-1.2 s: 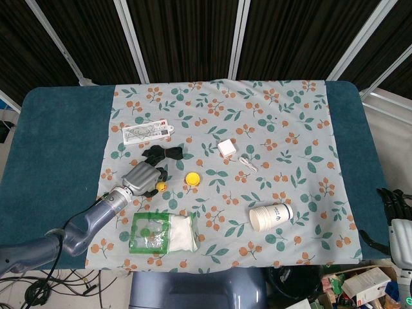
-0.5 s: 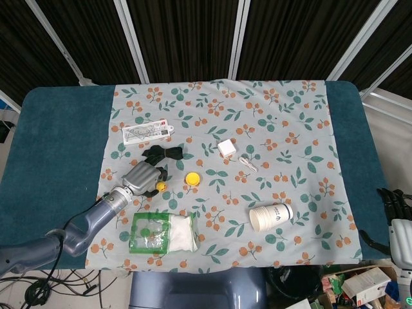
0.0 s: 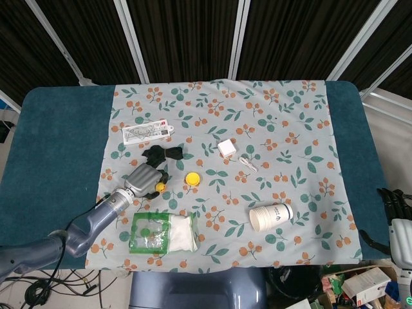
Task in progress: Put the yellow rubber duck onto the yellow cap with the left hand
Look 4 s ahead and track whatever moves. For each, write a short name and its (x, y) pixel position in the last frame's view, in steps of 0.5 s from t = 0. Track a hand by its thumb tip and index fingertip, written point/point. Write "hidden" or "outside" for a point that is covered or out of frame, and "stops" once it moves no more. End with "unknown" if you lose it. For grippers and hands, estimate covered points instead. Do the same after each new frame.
yellow rubber duck: (160, 187) (161, 185) (170, 177) (185, 173) (191, 178) stops
left robot hand: (159, 192)/(164, 183) (160, 190)/(164, 181) (168, 182)/(173, 173) (184, 179)/(188, 170) (192, 184)/(196, 175) (190, 184)/(201, 164) (170, 181)/(185, 145) (108, 189)/(110, 145) (61, 210)/(51, 164)

